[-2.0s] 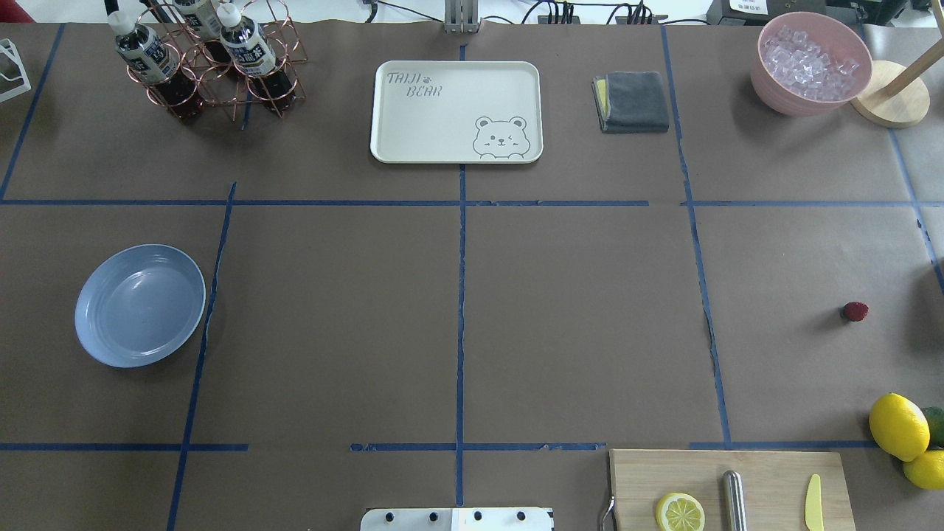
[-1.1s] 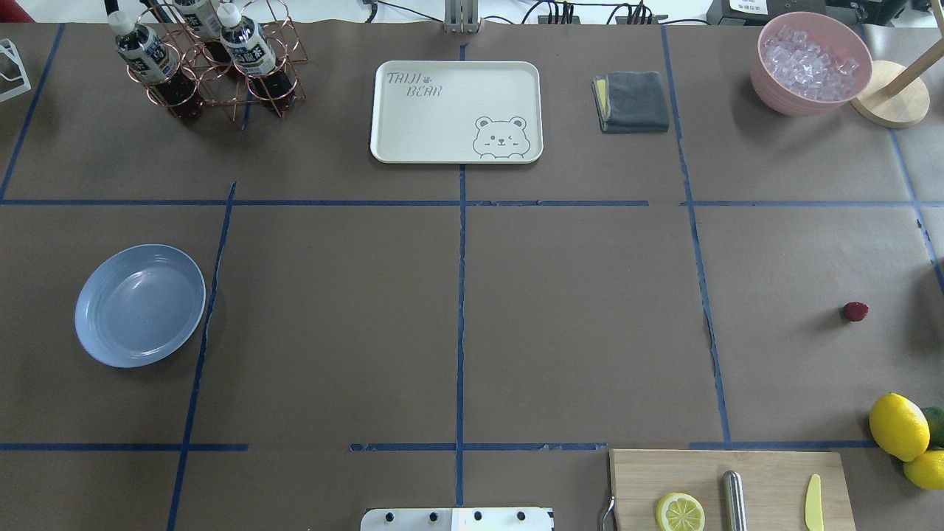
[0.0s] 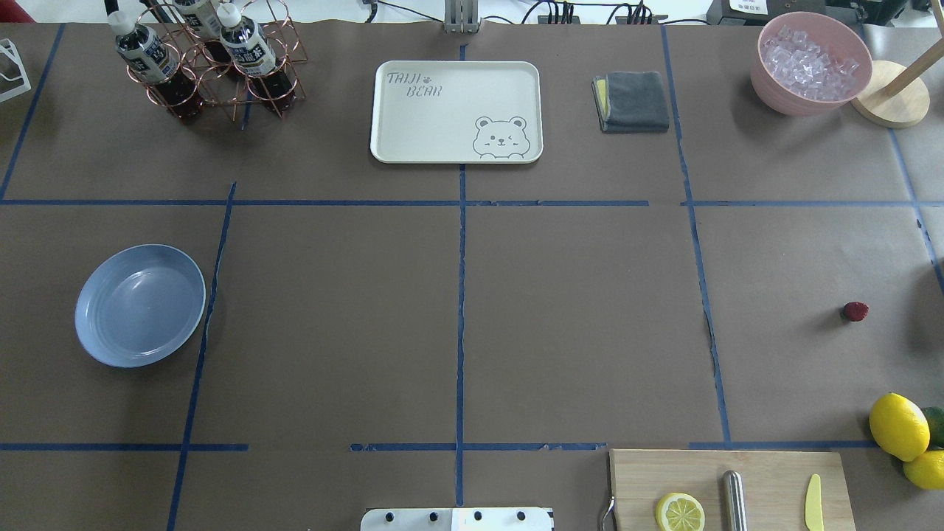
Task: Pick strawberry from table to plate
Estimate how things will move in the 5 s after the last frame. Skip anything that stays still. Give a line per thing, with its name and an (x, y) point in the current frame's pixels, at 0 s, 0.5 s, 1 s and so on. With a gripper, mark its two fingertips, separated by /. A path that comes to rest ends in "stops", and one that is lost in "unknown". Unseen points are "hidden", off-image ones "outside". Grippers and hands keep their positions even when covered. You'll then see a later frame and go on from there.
blue plate: (140, 305) (140, 305) (140, 305) (140, 305) (142, 305) (164, 305) (282, 269) (417, 270) (443, 298) (454, 311) (454, 312)
robot's left gripper: outside outside (39, 257)/(56, 265) (82, 291)/(98, 297) (88, 296)/(103, 301) (118, 283)/(120, 284) (250, 238)/(252, 238) (372, 273)/(375, 273) (389, 293)/(391, 293) (396, 297)/(398, 298) (387, 294)/(414, 297)

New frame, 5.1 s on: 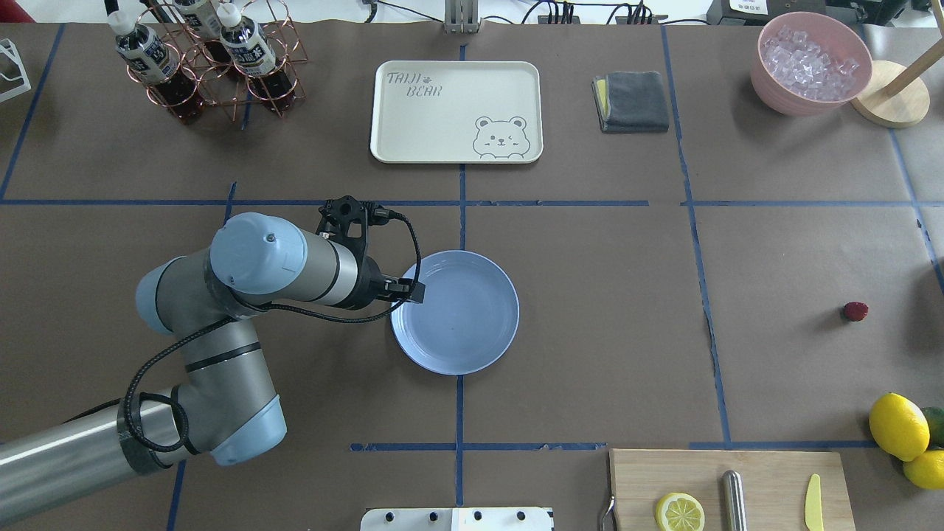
red strawberry: (854, 311) (854, 311) (854, 311) (854, 311) (854, 311) (854, 311) hidden hidden (771, 285) hidden hidden
robot's left gripper: (380, 290)/(414, 294) (257, 206)/(307, 226) outside/(44, 132) outside outside stops
robot's right gripper: outside outside outside (902, 184)/outside (839, 256)/(887, 243) (833, 299)/(877, 284) (828, 314)/(866, 299) (829, 312)/(845, 306) (767, 282)/(783, 278) (603, 260)/(621, 259) (478, 300)/(498, 300)

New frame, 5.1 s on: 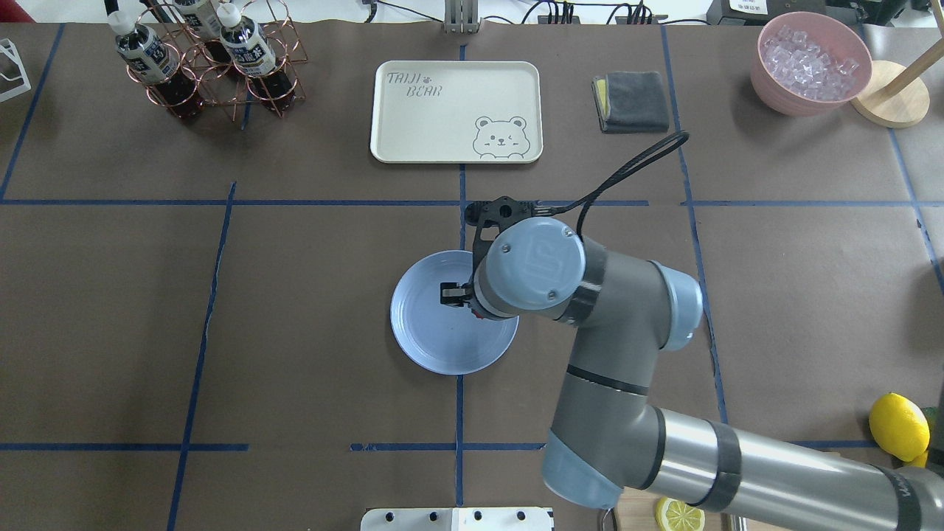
robot's right gripper: (470, 303)/(490, 303) (437, 313)/(457, 313) (442, 313)/(461, 313) (429, 304)/(467, 305) (510, 225)/(568, 223) (735, 169)/(786, 152) (942, 185)/outside outside outside outside outside

